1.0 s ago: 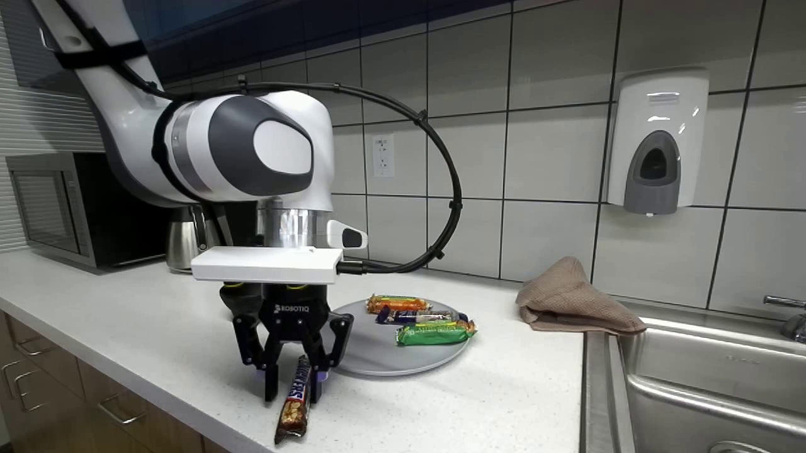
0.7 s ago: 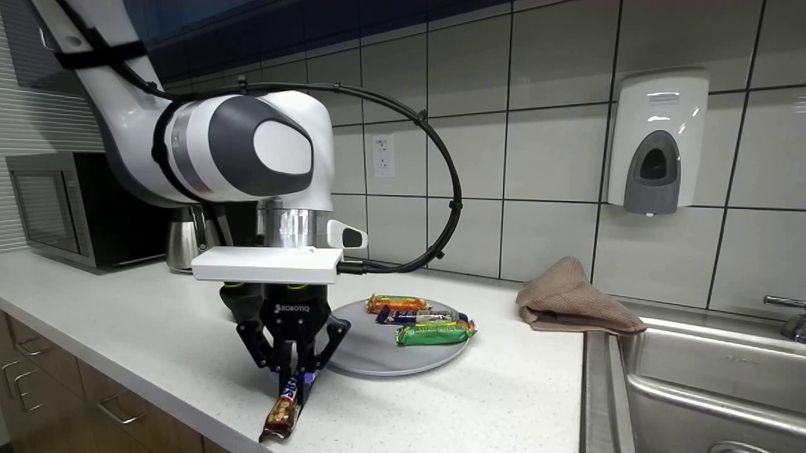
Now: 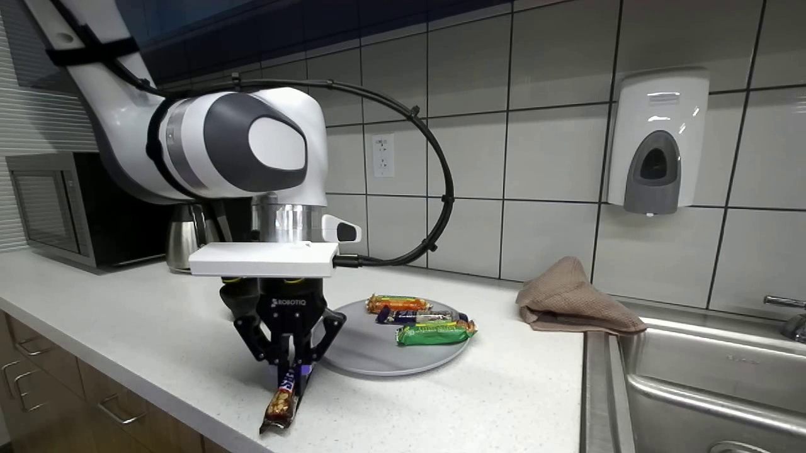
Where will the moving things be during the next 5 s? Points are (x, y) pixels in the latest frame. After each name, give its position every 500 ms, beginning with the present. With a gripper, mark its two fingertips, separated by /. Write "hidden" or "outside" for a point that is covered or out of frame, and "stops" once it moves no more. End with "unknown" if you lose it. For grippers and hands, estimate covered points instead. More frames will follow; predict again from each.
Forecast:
brown Snickers candy bar: (286, 394) (294, 370) (310, 341) (332, 325) (351, 326) (364, 330) (368, 337) stops
gripper: (297, 391)/(284, 391) (304, 368)/(291, 368) (320, 338)/(308, 339) (343, 321)/(331, 323) (361, 323)/(350, 325) (367, 330)/(357, 332) (375, 328)/(353, 333) (384, 313)/(335, 323) (370, 306)/(316, 306) (365, 284)/(314, 281) (354, 265)/(308, 260)

